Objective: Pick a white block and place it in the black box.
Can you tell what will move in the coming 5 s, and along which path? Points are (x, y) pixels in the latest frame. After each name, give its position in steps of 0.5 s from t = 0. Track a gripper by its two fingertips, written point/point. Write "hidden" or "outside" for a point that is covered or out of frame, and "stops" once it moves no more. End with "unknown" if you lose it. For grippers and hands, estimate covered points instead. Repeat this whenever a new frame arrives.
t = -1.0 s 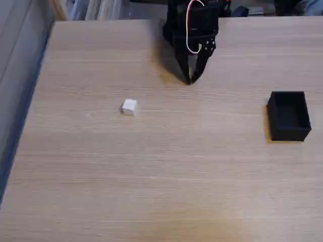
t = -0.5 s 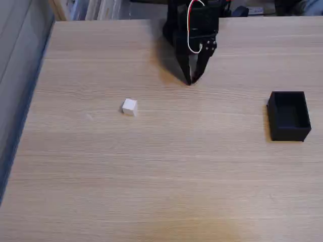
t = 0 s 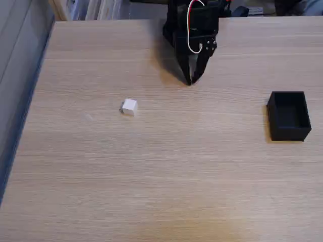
gripper: (192, 83)/(192, 83) (191, 83)/(191, 83) (191, 83)/(191, 83) (185, 71)/(186, 71) (156, 78)/(172, 80) (136, 85)/(155, 89) (129, 91)/(147, 94) (122, 102)/(140, 105) (121, 106)/(139, 109) (121, 108)/(137, 112) (120, 103)/(128, 104)

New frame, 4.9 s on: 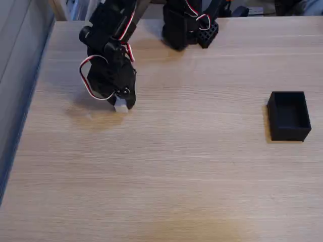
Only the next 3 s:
white block: (122, 105) (159, 86) (219, 87) (280, 89) (300, 96) (294, 106) (290, 114)
gripper: (119, 106)/(126, 108) (159, 89)/(167, 88) (252, 68)/(259, 63) (293, 90)/(300, 85) (293, 102)/(304, 93) (249, 95)/(249, 95) (184, 87)/(184, 87)

